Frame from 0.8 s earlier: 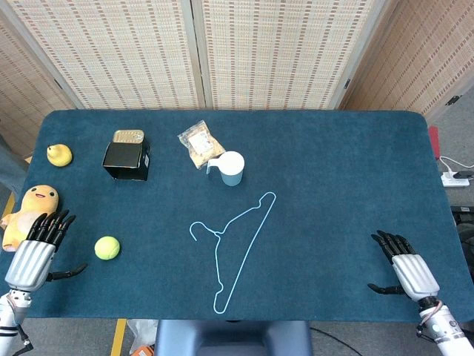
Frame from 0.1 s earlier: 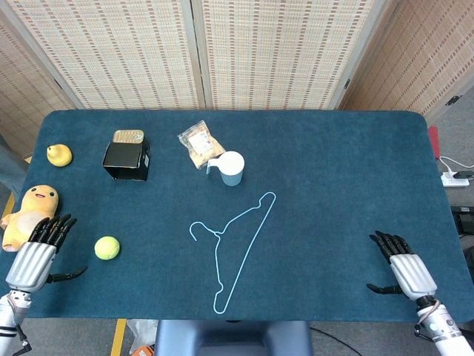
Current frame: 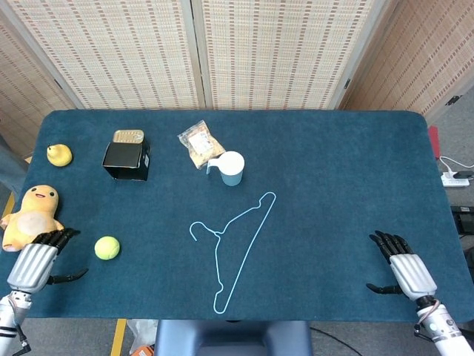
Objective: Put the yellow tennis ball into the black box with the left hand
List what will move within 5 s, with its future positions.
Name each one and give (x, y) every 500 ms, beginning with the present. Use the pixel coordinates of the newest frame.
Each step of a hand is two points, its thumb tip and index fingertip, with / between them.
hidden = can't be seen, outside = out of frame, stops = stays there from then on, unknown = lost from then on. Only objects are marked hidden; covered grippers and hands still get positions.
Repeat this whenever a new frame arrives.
yellow tennis ball: (107, 248) (107, 248) (107, 248) (107, 248) (108, 246) (114, 236) (125, 223) (134, 212) (139, 206) (139, 190) (131, 172)
left robot hand: (88, 269)/(80, 232) (65, 286)/(61, 289) (102, 292)/(98, 294) (108, 280)/(104, 282) (115, 268)/(110, 270) (123, 255)/(117, 257) (130, 241)/(125, 242) (136, 229)/(132, 229) (142, 220)/(137, 221) (147, 211)/(142, 211) (151, 201)/(143, 180)

